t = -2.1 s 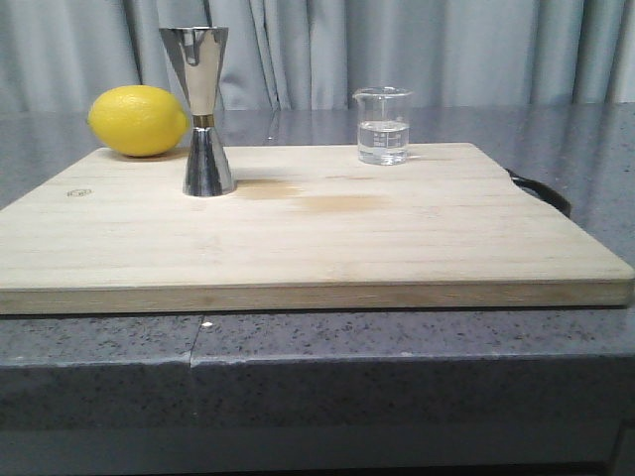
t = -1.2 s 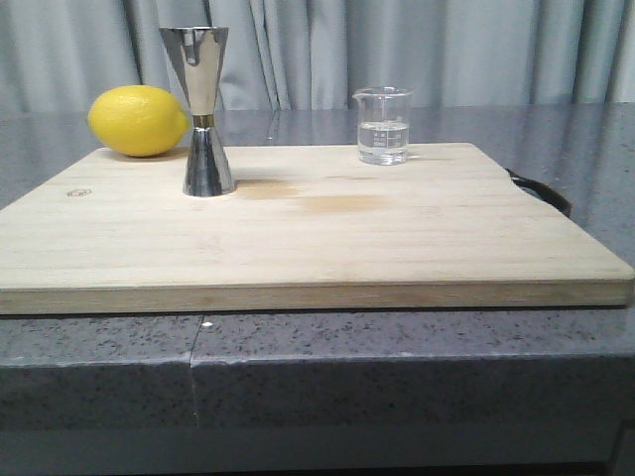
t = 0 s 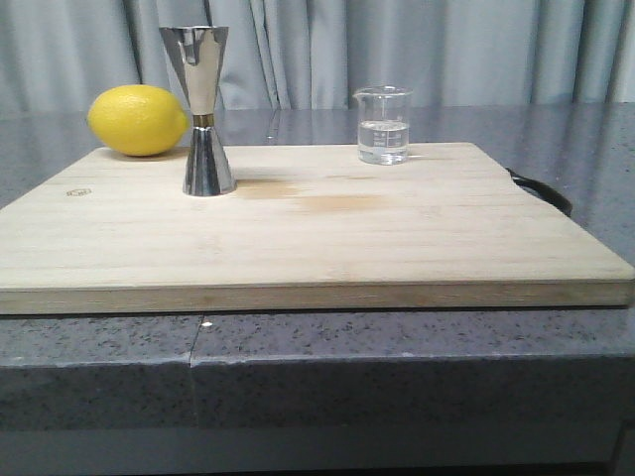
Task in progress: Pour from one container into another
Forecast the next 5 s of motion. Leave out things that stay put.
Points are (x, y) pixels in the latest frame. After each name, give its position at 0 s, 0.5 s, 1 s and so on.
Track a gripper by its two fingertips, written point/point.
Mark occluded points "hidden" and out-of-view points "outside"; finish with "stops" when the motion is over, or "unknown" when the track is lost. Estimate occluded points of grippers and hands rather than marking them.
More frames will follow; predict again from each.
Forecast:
steel double-cone jigger: (201, 111) (201, 111) (201, 111) (201, 111) (201, 111) (201, 111) (201, 111) (201, 111) (201, 111) (201, 107) (201, 96)
robot's left gripper: outside outside outside outside outside outside (78, 73)/(109, 57) (158, 97)/(175, 79) (217, 99)/(236, 91) (226, 88)/(233, 85) (227, 83)/(235, 80)

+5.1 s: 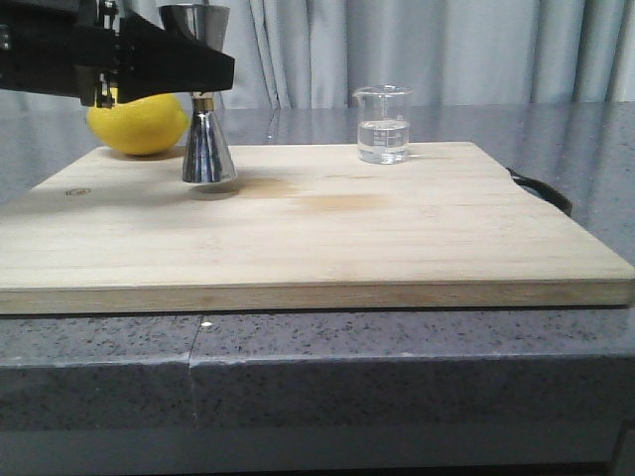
steel double-cone jigger: (201, 94) (234, 59) (246, 44) stops
small clear glass beaker: (383, 125) (383, 125) (383, 125) (383, 125) (383, 125) (383, 125) (382, 125) (379, 109) (395, 50) (417, 2) hidden
robot's left gripper: (228, 74)/(236, 70) (265, 20)/(273, 15) (275, 21)/(282, 15) stops
robot's right gripper: outside outside (519, 34)/(596, 40) (453, 86)/(525, 87) (393, 98)/(460, 96) (353, 111)/(415, 106) (334, 132)/(389, 128) (342, 135)/(383, 131) (367, 52)/(412, 50) outside outside

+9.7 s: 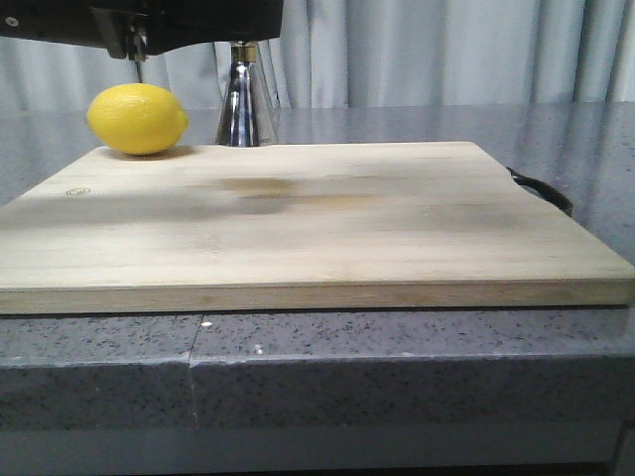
small clear glass beaker: hidden hidden hidden hidden (494, 36) (462, 79) (455, 106) (458, 126) stops
robot's right gripper: outside outside outside outside (471, 31)/(508, 32) (430, 108)/(458, 99) (416, 136)/(443, 129) (422, 142)/(451, 133) (423, 100)/(470, 94) outside outside

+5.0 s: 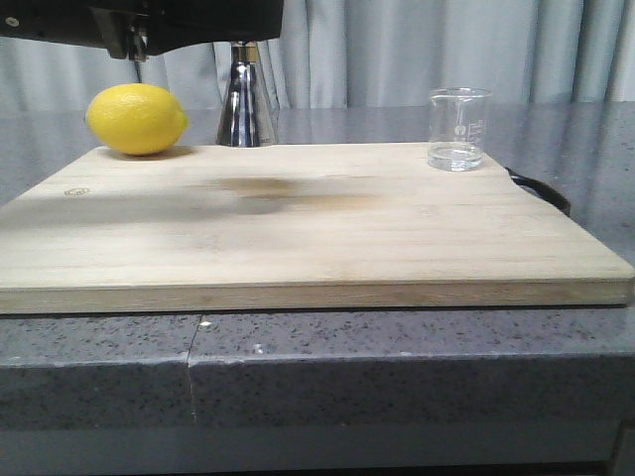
steel double-cone jigger: (243, 44) (244, 67) (249, 86) (255, 102) (252, 111) stops
robot's left gripper: (275, 21)/(282, 15) (276, 31)/(284, 29) (285, 78)/(292, 79) (287, 91)/(294, 91) (284, 95)/(298, 97) (222, 102)/(236, 109) (69, 4)/outside outside outside outside outside

